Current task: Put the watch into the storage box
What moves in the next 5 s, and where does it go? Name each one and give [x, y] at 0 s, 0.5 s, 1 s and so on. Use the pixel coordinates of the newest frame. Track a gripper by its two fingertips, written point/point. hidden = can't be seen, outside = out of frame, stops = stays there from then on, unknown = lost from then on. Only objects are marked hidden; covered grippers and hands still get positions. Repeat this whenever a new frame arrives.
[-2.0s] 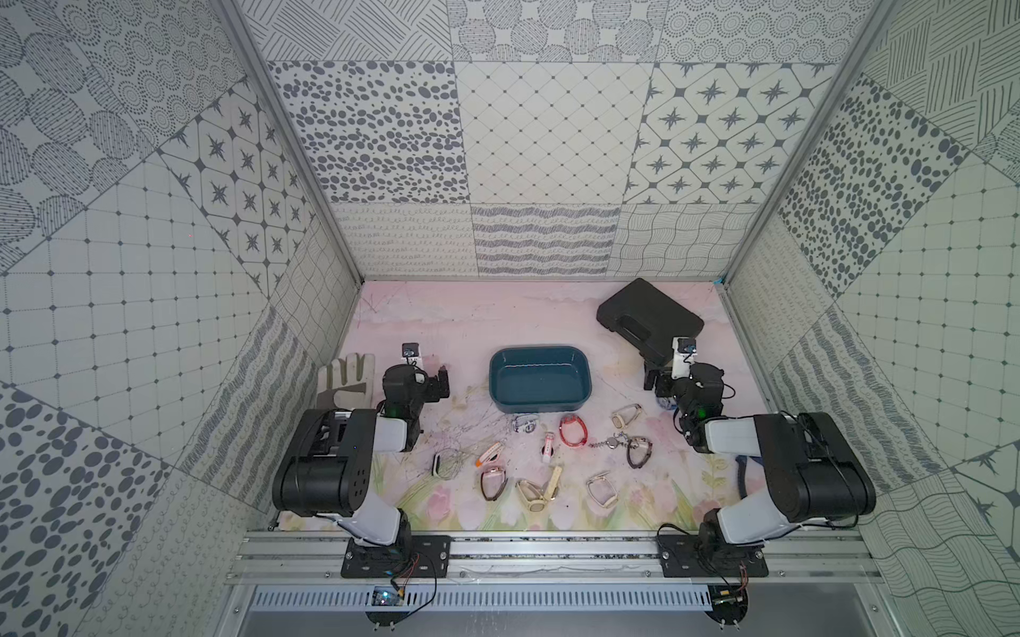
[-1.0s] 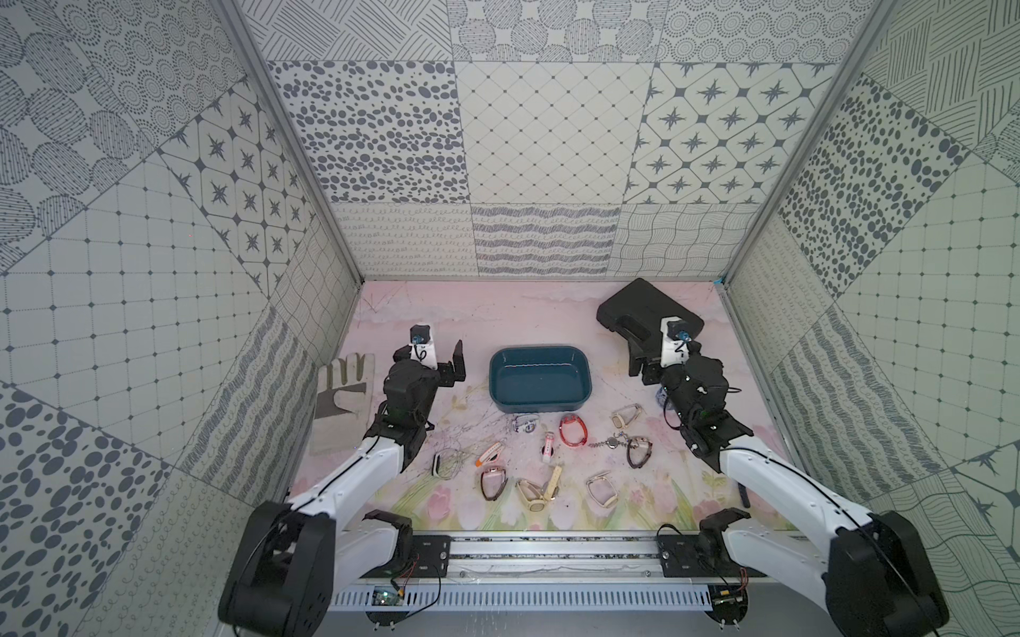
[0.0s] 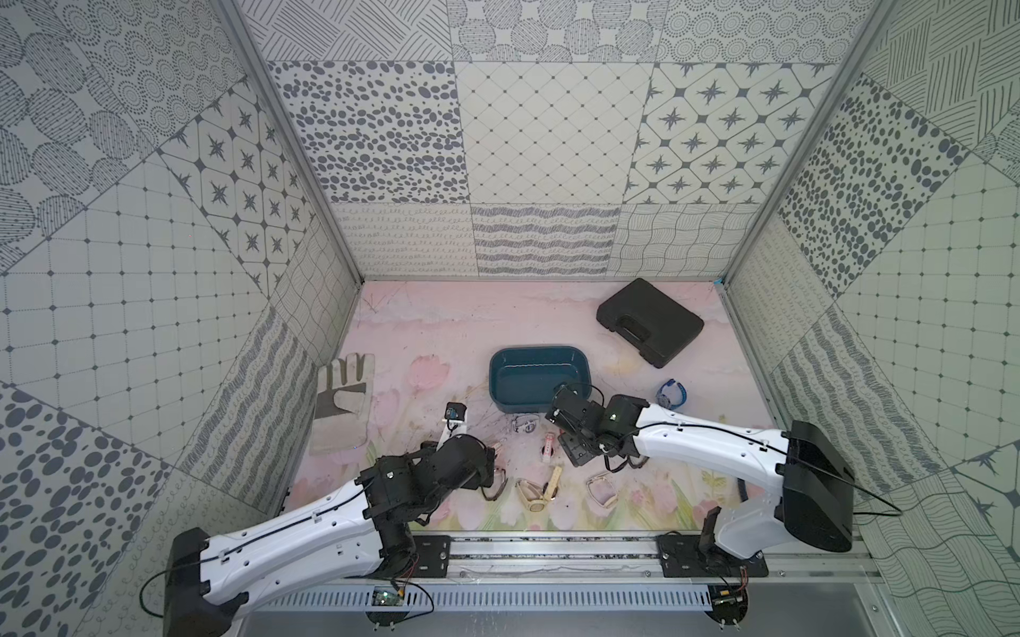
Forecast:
robot's left gripper: [450, 447]/[492, 452] [446, 449]/[488, 453] [443, 451]/[486, 454] [443, 452]/[484, 455] [445, 449]/[486, 453] [451, 431]/[493, 434] [462, 410]/[501, 405] [469, 406]/[506, 400] [470, 406]/[507, 400] [470, 405]/[506, 399] [471, 413]/[507, 409]
robot's right gripper: [570, 445]/[596, 428] [560, 448]/[575, 437] [561, 445]/[572, 437] [565, 443]/[567, 442] [580, 430]/[581, 429] [560, 397]/[562, 396] [551, 383]/[553, 382] [557, 383]/[558, 383] [555, 391]/[560, 388] [549, 392]/[565, 385] [558, 401]/[578, 393]

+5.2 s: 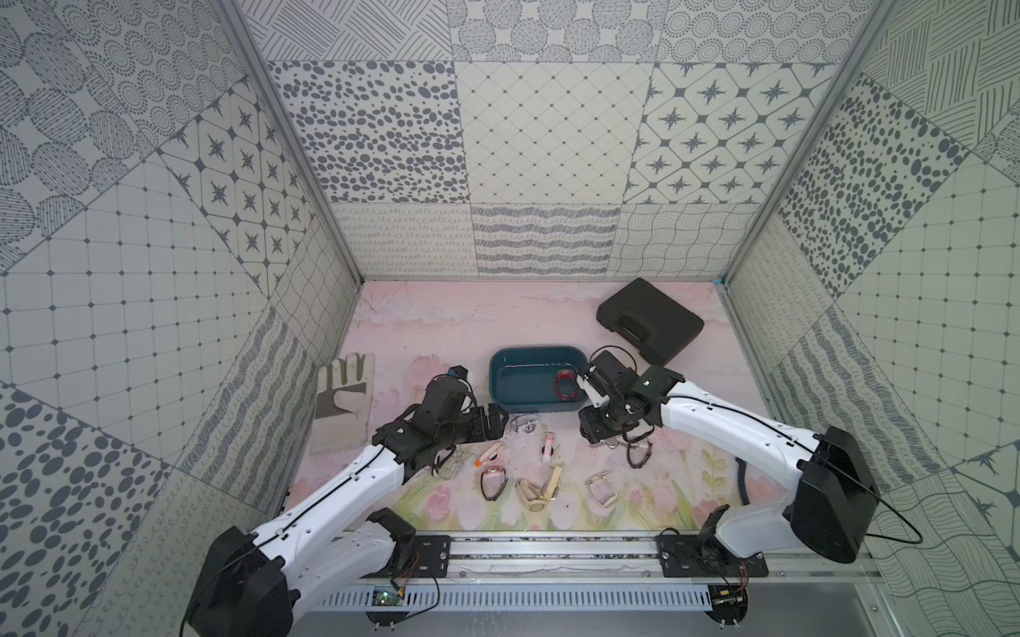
white and orange watch: [489, 455] [489, 455] [489, 455] hidden hidden [486, 460] [483, 455] [496, 409] [534, 361] [543, 358] [549, 369]
robot's left gripper: [471, 421]/[506, 416] [471, 428]/[506, 424] [472, 430]/[505, 425] [471, 450]/[501, 450] [472, 446]/[498, 449] [480, 446]/[490, 447] [482, 439]/[484, 439] [493, 402]/[495, 402] [535, 359]/[536, 358] [546, 357]/[547, 357] [547, 368]/[549, 367]
robot's right gripper: [581, 434]/[600, 427] [588, 482]/[603, 475] [580, 496]/[595, 488] [581, 496]/[596, 489] [578, 495]/[593, 488] [577, 494]/[592, 487] [576, 492]/[591, 485] [580, 485]/[595, 478] [580, 476]/[595, 470] [581, 470]/[596, 463] [585, 467]/[602, 460]

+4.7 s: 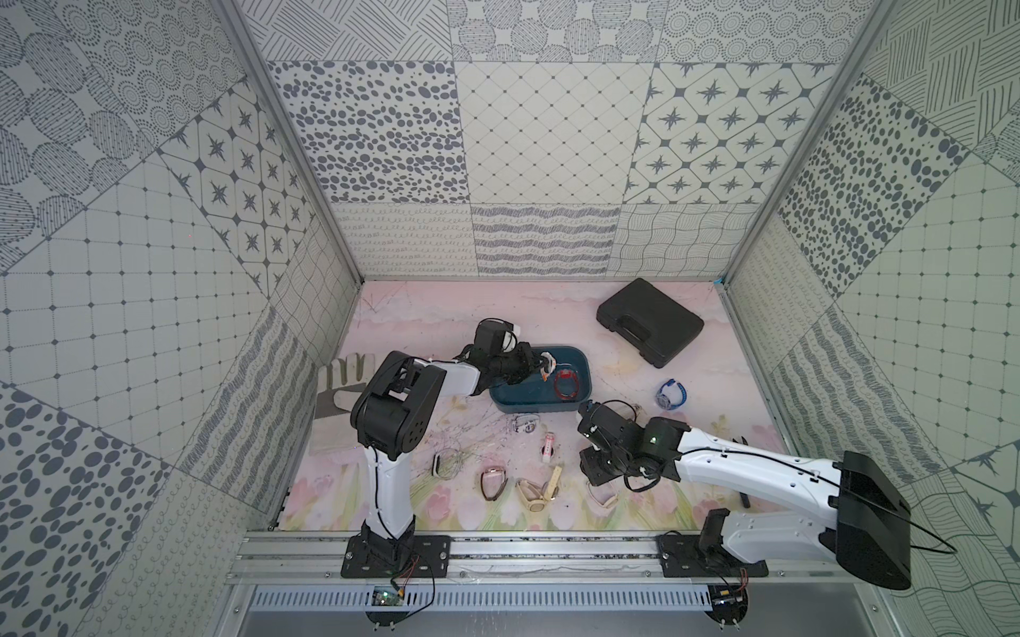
robot's left gripper: [548, 363]/[549, 363] [544, 371]/[551, 365] [541, 365]/[551, 358] [577, 343]/[577, 343] [568, 362]/[569, 362] [553, 371]/[554, 371] [528, 375]/[528, 375] [537, 366]/[537, 366] [545, 380]/[545, 380] [569, 365]/[570, 365] [558, 379]/[566, 380]

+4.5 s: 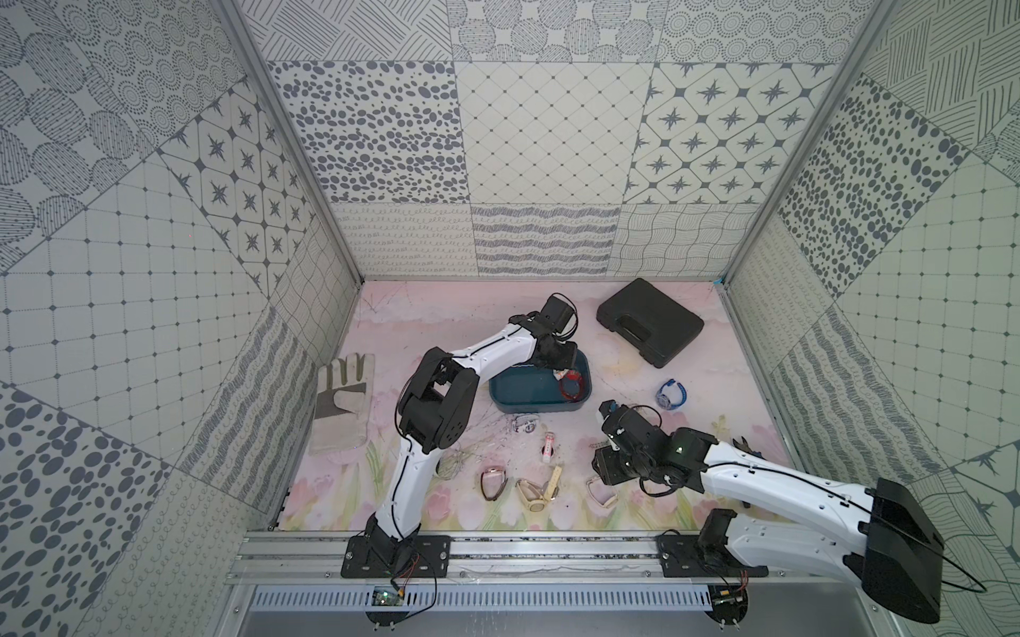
pale beige watch: [602, 490] [602, 490] [602, 490] hidden hidden hidden hidden [526, 377] stops
robot's left gripper: [569, 365]/[570, 365] [558, 379]/[566, 380] [518, 375]/[537, 377] [493, 403]/[512, 403] [490, 406]/[508, 405] [489, 404]/[507, 404] [487, 404]/[505, 403] [484, 408]/[502, 407] [483, 411]/[502, 410] [481, 421]/[501, 419] [483, 463]/[501, 463]
robot's right gripper: [593, 465]/[611, 460] [594, 465]/[612, 459] [587, 464]/[606, 458] [587, 499]/[605, 490] [587, 499]/[601, 491] [599, 485]/[600, 485] [548, 387]/[549, 387] [514, 380]/[515, 379] [516, 386]/[518, 385] [513, 390]/[533, 381] [532, 388]/[554, 380]

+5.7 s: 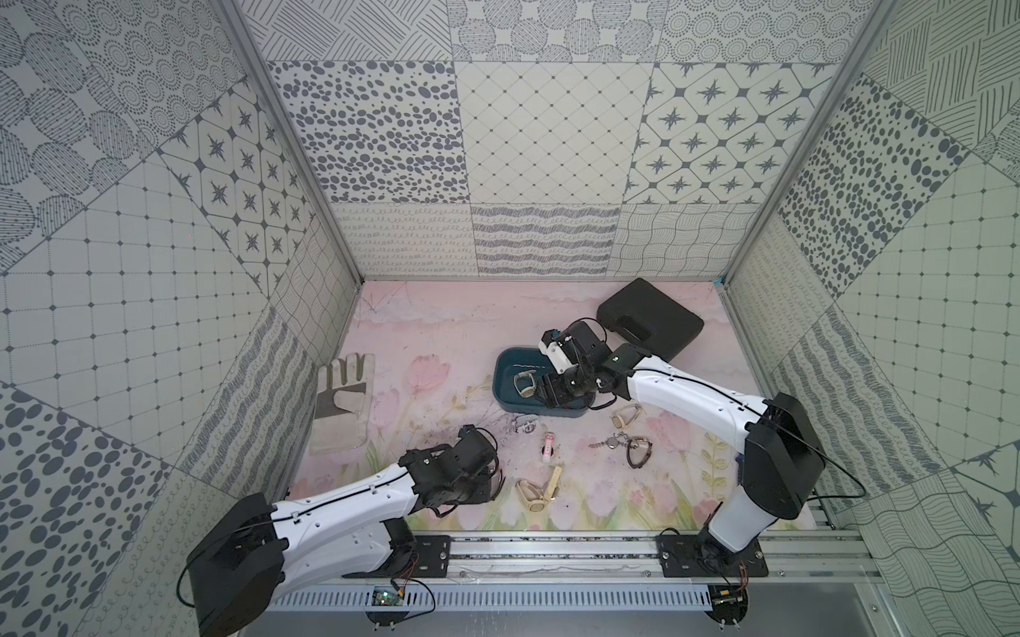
dark watch with rose face: [491, 484] [500, 468] [528, 384] [544, 380] [549, 387] [547, 392] [547, 393] [547, 393] [547, 393] hidden hidden
robot's left gripper: [478, 488]/[484, 488] [491, 470]/[492, 470] [520, 388]/[522, 388] [546, 373]/[547, 373] [543, 389]/[544, 390] [537, 397]/[538, 398] [529, 395]/[543, 400] [518, 376]/[538, 381] [531, 425]/[551, 433] [570, 434]/[583, 443] [559, 440]/[569, 451]
robot's right gripper: [534, 397]/[556, 389] [544, 402]/[565, 395] [568, 389]/[590, 384] [581, 391]/[602, 389] [582, 391]/[603, 388] [581, 392]/[603, 389] [581, 392]/[603, 390] [584, 393]/[606, 390] [592, 394]/[613, 392] [610, 398]/[632, 399] [614, 396]/[635, 398]

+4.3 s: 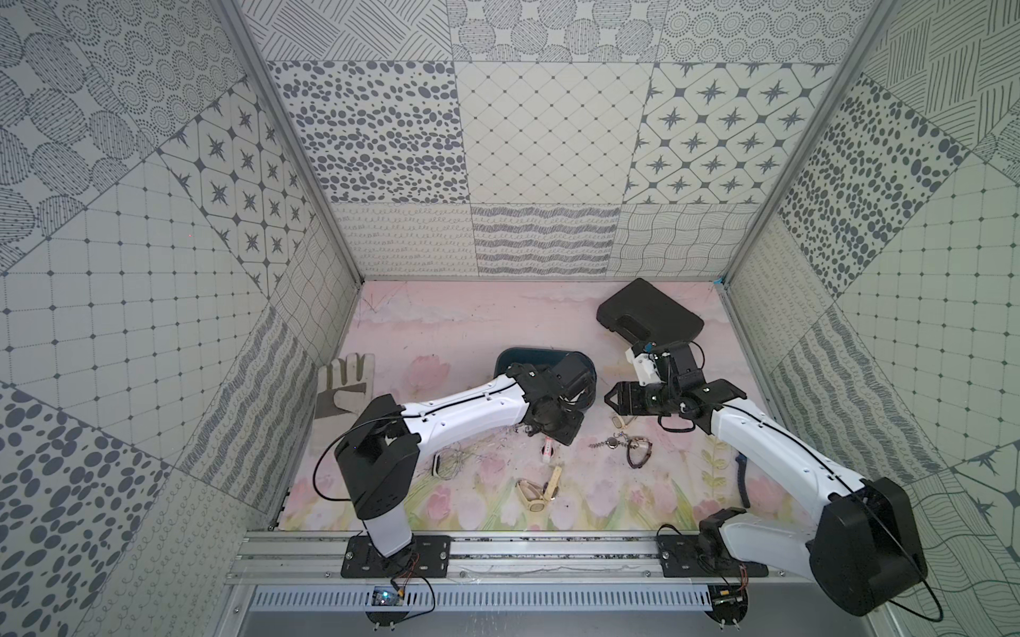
pink and white watch: [548, 446] hidden hidden hidden hidden [531, 392] [542, 366] stops
robot's left gripper: [559, 428]/[574, 436] [568, 438]/[580, 449] [548, 438]/[556, 450] [538, 440]/[542, 446] [534, 438]/[534, 439] [522, 409]/[523, 410] [537, 365]/[538, 365] [539, 358]/[540, 358] [535, 369]/[536, 369] [524, 371]/[539, 372] [530, 351]/[548, 353]

